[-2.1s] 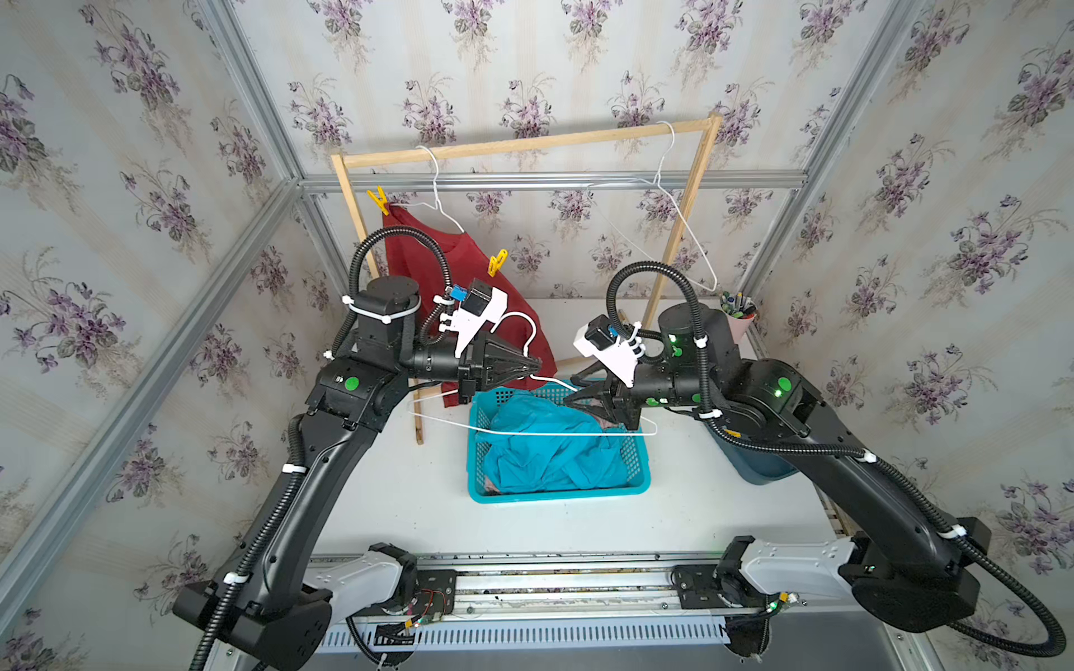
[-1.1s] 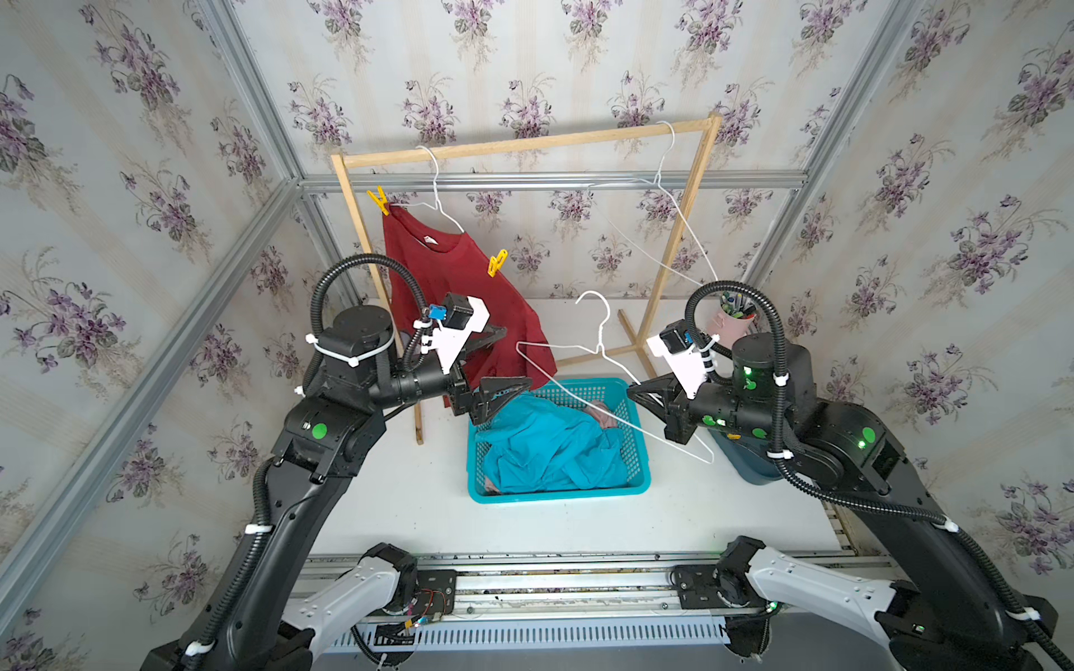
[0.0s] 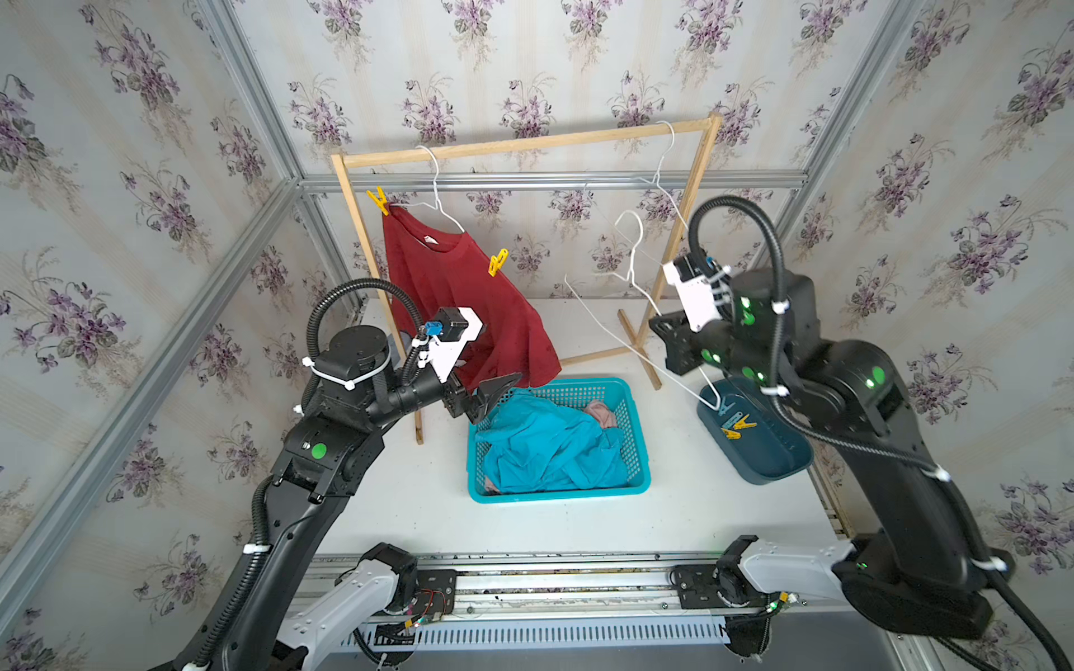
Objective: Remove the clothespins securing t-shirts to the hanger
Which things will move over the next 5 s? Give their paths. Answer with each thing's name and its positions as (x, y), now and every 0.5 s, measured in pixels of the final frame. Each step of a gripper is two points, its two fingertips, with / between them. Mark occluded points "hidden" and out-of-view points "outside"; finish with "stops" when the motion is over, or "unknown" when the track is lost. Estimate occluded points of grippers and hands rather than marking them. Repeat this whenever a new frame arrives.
white wire hanger: (641, 312) (631, 215) (628, 215) stops
robot's left gripper: (485, 328)/(519, 374) (484, 325)/(518, 370) (483, 327)/(518, 373) (479, 326)/(515, 371) (410, 314)/(464, 332) (411, 321)/(462, 331) (418, 318)/(467, 328) (424, 314)/(472, 326) (442, 311)/(484, 322) (399, 290)/(451, 298) (398, 299)/(450, 306)
robot's right gripper: (653, 320)/(655, 319) (641, 210)/(643, 209) (633, 214)/(635, 214) (628, 218)/(657, 215) (600, 230)/(635, 220) (662, 233)/(704, 223) (712, 254)/(763, 243) (671, 318)/(723, 303) (578, 304)/(611, 290) (495, 295)/(521, 277) (492, 277)/(493, 276)

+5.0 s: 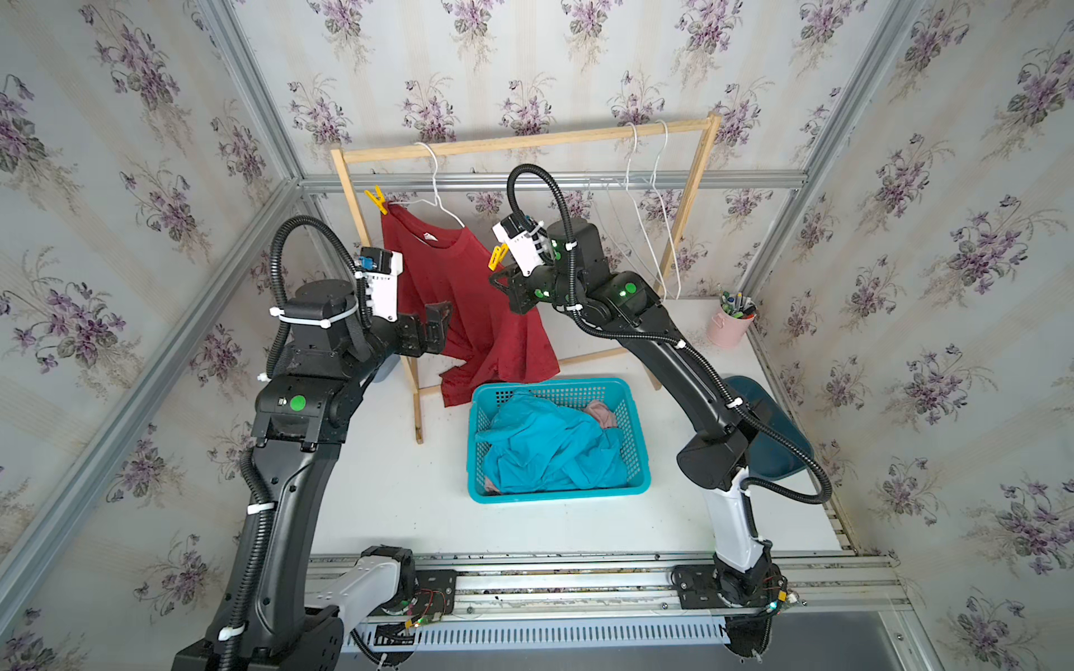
white wire hanger: (441, 218) (446, 216) (463, 191) (514, 172) (584, 138) (552, 218) (536, 276) (522, 306) (506, 330) (491, 344) (492, 354)
red t-shirt: (467, 307) (475, 309) (497, 297) (540, 284) (592, 268) (572, 331) (565, 367) (552, 382) (536, 394) (520, 401) (510, 405)
yellow clothespin: (498, 257) (505, 247) (530, 226) (599, 214) (713, 210) (667, 266) (640, 303) (629, 320) (614, 330) (586, 322) (589, 339)
yellow clothespin: (378, 200) (383, 215) (389, 193) (430, 164) (454, 104) (437, 207) (427, 281) (416, 324) (403, 364) (386, 405) (385, 406)
robot's left gripper: (398, 299)/(450, 306) (396, 301)/(448, 309) (396, 300)/(448, 307) (407, 289)/(458, 304) (424, 279)/(469, 304) (429, 282)/(471, 310) (447, 277)/(481, 312) (511, 285)/(528, 316) (532, 304)/(533, 305) (514, 312)/(515, 314) (510, 326)/(511, 328)
robot's right gripper: (492, 277)/(493, 276) (502, 266)/(503, 265) (528, 247)/(529, 246) (585, 239)/(586, 238) (677, 237)/(678, 235) (648, 284)/(649, 282) (627, 320)/(627, 319) (611, 350)/(612, 348) (605, 356)/(605, 355) (609, 361)/(618, 326) (599, 352)/(596, 319)

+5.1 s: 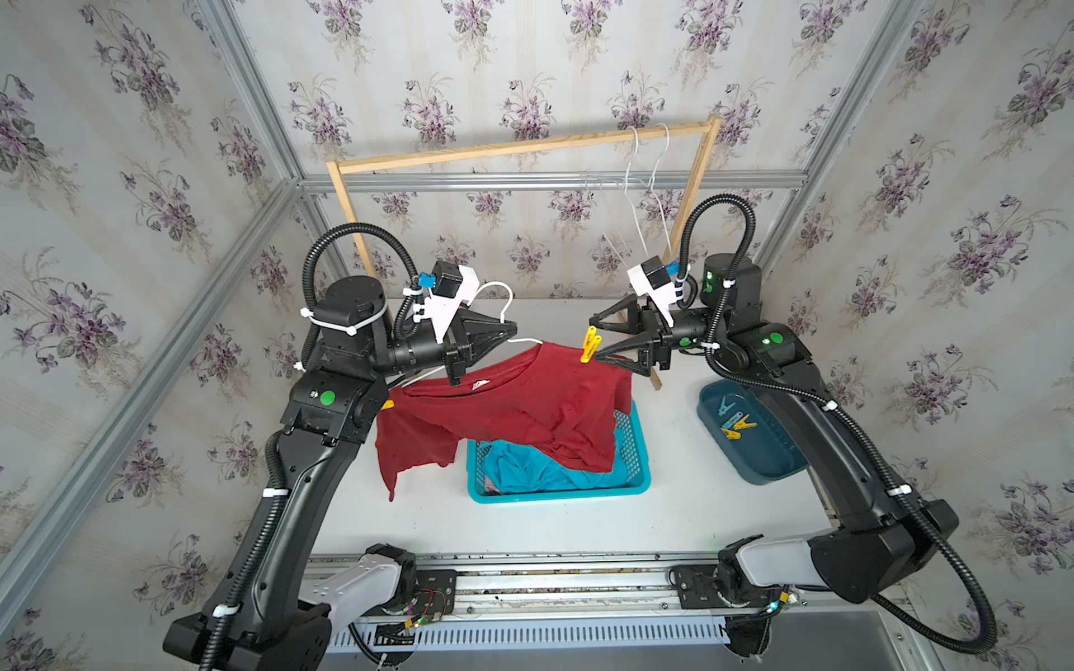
robot's right gripper: (596, 354)/(591, 323) (595, 356)/(586, 333) (591, 351)/(586, 339) (587, 347)/(585, 342) (591, 338)/(590, 337) (590, 339)/(589, 337) (592, 347)/(591, 323) (591, 361)/(587, 331) (587, 358)/(583, 333) (581, 354)/(579, 345) (582, 352)/(580, 346)

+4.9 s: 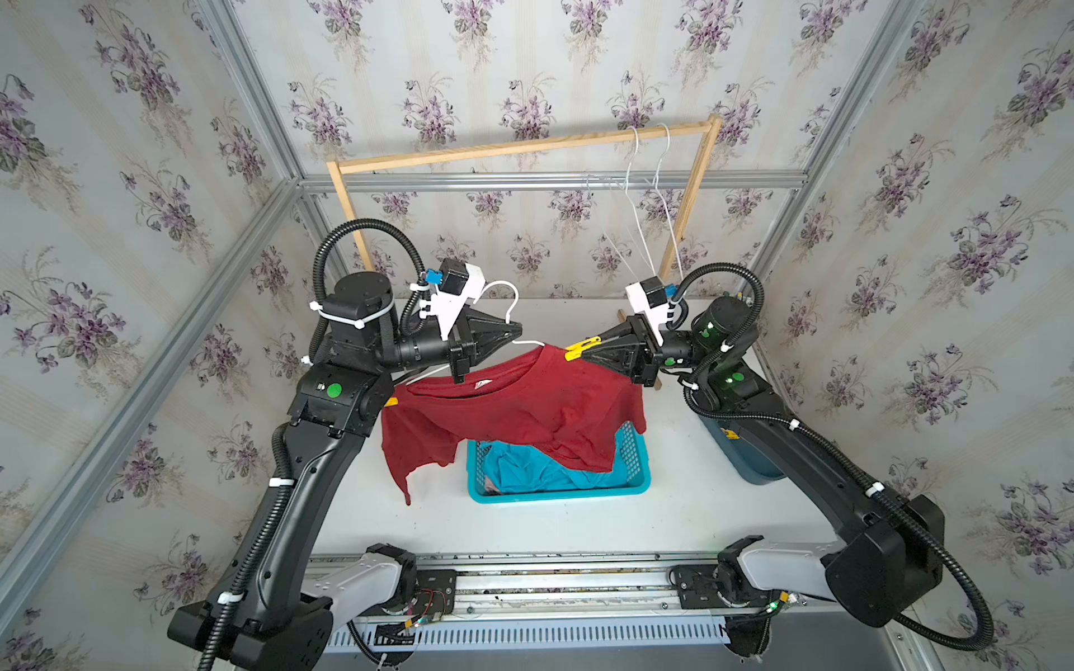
white wire hanger: (495, 356) (497, 357) (495, 356) (497, 352) (498, 355) (503, 354) (535, 353) (558, 344) (574, 331) (592, 325) (590, 332)
red t-shirt: (513, 408) (513, 409) (513, 409) (512, 407) (510, 409) (511, 409) (533, 408) (552, 404) (568, 398) (586, 394) (586, 398)
yellow clothespin: (582, 347) (584, 347) (613, 333) (686, 356) (734, 405) (735, 417) hidden hidden hidden (747, 424) (747, 424)
yellow clothespin: (389, 401) (391, 404) (390, 407) (393, 403) (394, 405) (401, 399) (429, 382) (452, 360) (470, 336) (485, 324) (479, 336)
robot's left gripper: (519, 327)/(520, 329) (520, 330)/(520, 332) (517, 328)/(518, 330) (519, 323)/(520, 324) (518, 332)/(520, 333) (521, 329)/(522, 331) (564, 324)/(565, 326) (593, 333)/(593, 334) (577, 322)/(586, 347) (474, 307)/(500, 347) (460, 318)/(481, 361)
robot's right gripper: (582, 352)/(581, 347) (583, 350)/(582, 346) (611, 326)/(612, 323) (692, 349)/(695, 350) (742, 404)/(750, 410) (734, 379)/(752, 393) (655, 342)/(677, 331) (589, 365)/(599, 342) (597, 348)/(597, 346) (630, 338)/(631, 337) (634, 345)/(634, 344)

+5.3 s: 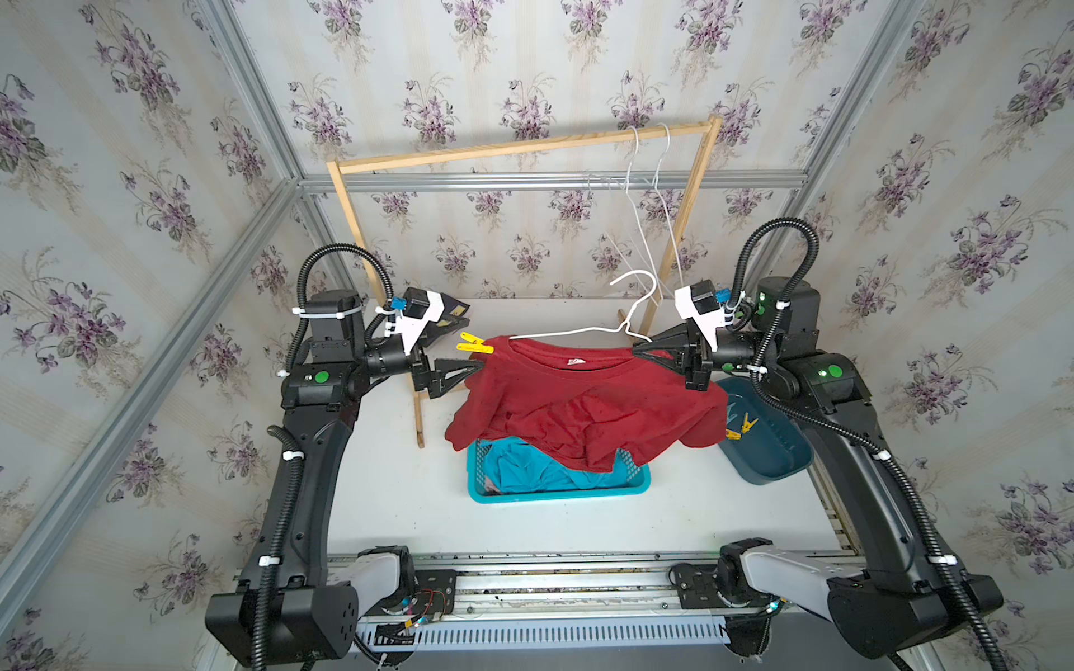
white wire hanger: (589, 335) (589, 334) (589, 335) (589, 335) (591, 333) (597, 325) (599, 318) (570, 342) (541, 377) (537, 398) (537, 398)
red t-shirt: (586, 401) (586, 399) (586, 401) (586, 401) (587, 400) (590, 396) (591, 392) (578, 405) (558, 425) stops
yellow clothespin: (475, 344) (475, 341) (473, 344) (475, 347) (475, 345) (473, 343) (470, 341) (470, 340) (479, 345) (512, 358) (533, 368)
robot's left gripper: (468, 322)/(482, 363) (474, 334)/(480, 359) (472, 328)/(481, 365) (475, 338)/(478, 353) (475, 339)/(478, 352) (475, 343)/(477, 351) (470, 340)/(473, 348) (468, 336)/(471, 344) (474, 341)/(477, 349) (518, 357)/(520, 365) (545, 370)/(546, 377)
robot's right gripper: (634, 348)/(634, 347) (636, 346)/(636, 344) (635, 348)/(635, 346) (635, 348)/(635, 347) (638, 346)/(638, 344) (641, 342)/(641, 341) (644, 332)/(644, 331) (614, 345)/(614, 344) (575, 395)/(578, 390) (586, 389)/(604, 364) (553, 399)/(558, 367)

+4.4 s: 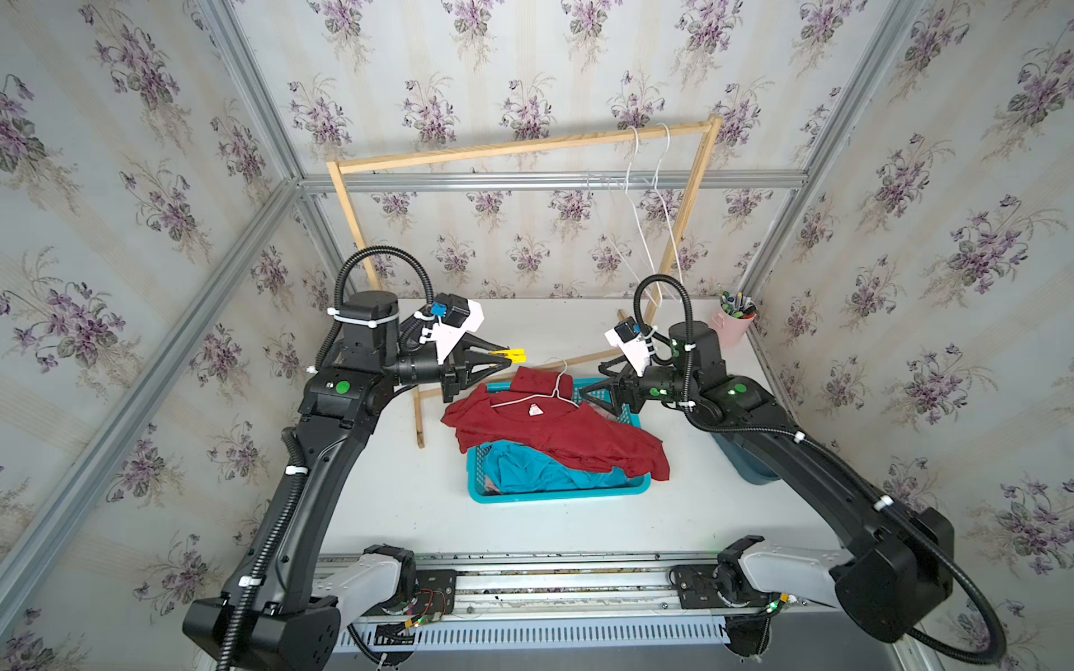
white wire hanger: (537, 398) (537, 398) (537, 398) (537, 398) (537, 398) (537, 398) (537, 398) (537, 398) (537, 398) (537, 395) (539, 375)
yellow clothespin: (508, 356) (529, 366) (549, 376) (544, 375) (551, 371) (616, 349) (676, 392) (736, 434) hidden hidden hidden
robot's left gripper: (507, 353)/(509, 361) (545, 368)/(546, 375) (547, 373)/(547, 380) (547, 374)/(548, 382) (547, 359)/(549, 392) (530, 343)/(543, 388) (523, 348)/(538, 392) (518, 357)/(536, 397) (535, 368)/(554, 374) (563, 387)/(569, 387) (566, 348)/(568, 349)
robot's right gripper: (582, 391)/(599, 370) (554, 403)/(560, 366) (549, 391)/(551, 377) (549, 385)/(550, 382) (548, 388)/(548, 385) (622, 366)/(623, 365) (733, 410)/(734, 410) (733, 405)/(748, 423) (669, 387)/(686, 394) (651, 386)/(669, 390) (647, 376)/(663, 376)

